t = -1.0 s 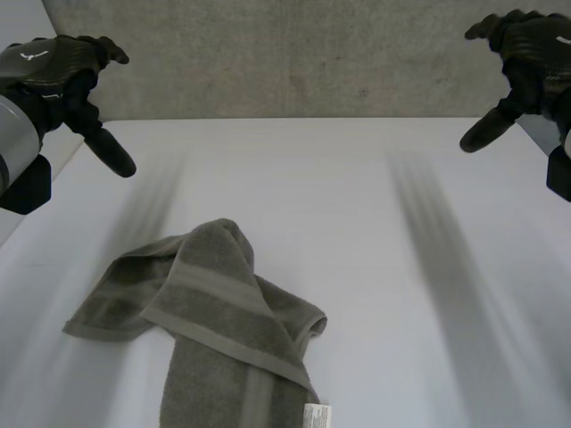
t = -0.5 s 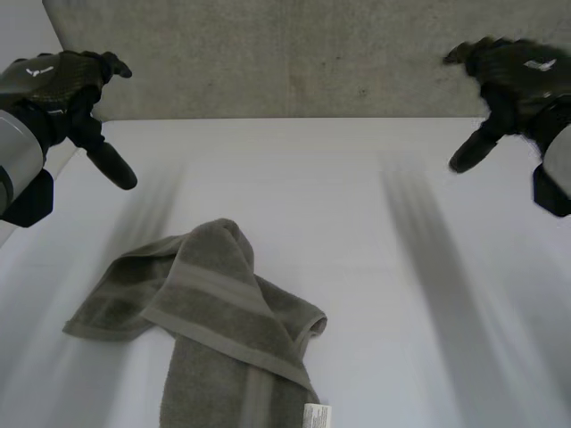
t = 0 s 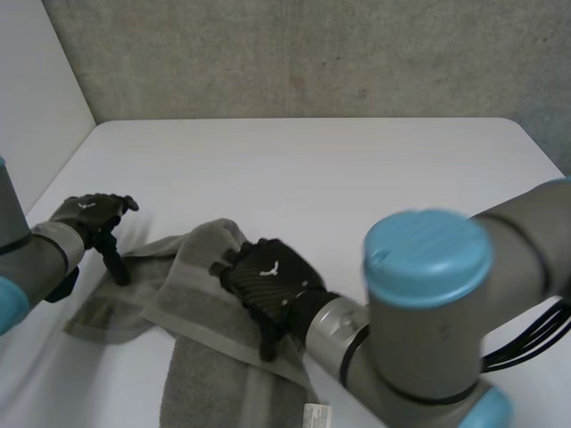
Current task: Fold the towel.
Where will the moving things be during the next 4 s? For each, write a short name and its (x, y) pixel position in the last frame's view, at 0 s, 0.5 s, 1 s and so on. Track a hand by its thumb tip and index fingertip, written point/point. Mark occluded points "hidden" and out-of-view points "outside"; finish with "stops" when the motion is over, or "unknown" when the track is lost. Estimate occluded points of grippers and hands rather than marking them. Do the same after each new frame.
gray towel: (212, 332) (233, 322) (319, 278) (328, 293) (331, 298) (330, 295) (329, 294) (328, 293) (322, 276)
left robot hand: (124, 282)/(137, 208) (143, 277)/(151, 235) (175, 260)/(192, 221) (193, 314)/(224, 241) (185, 337)/(216, 254) (167, 329)/(190, 262) (160, 299)/(173, 263) (157, 291)/(168, 263) (118, 238)/(127, 205)
right robot hand: (267, 356)/(212, 270) (302, 331)/(271, 286) (450, 241)/(430, 208) (426, 275)/(397, 229) (413, 281)/(386, 238) (418, 263)/(395, 232) (420, 257)/(398, 229) (397, 270)/(377, 243) (430, 201)/(413, 175)

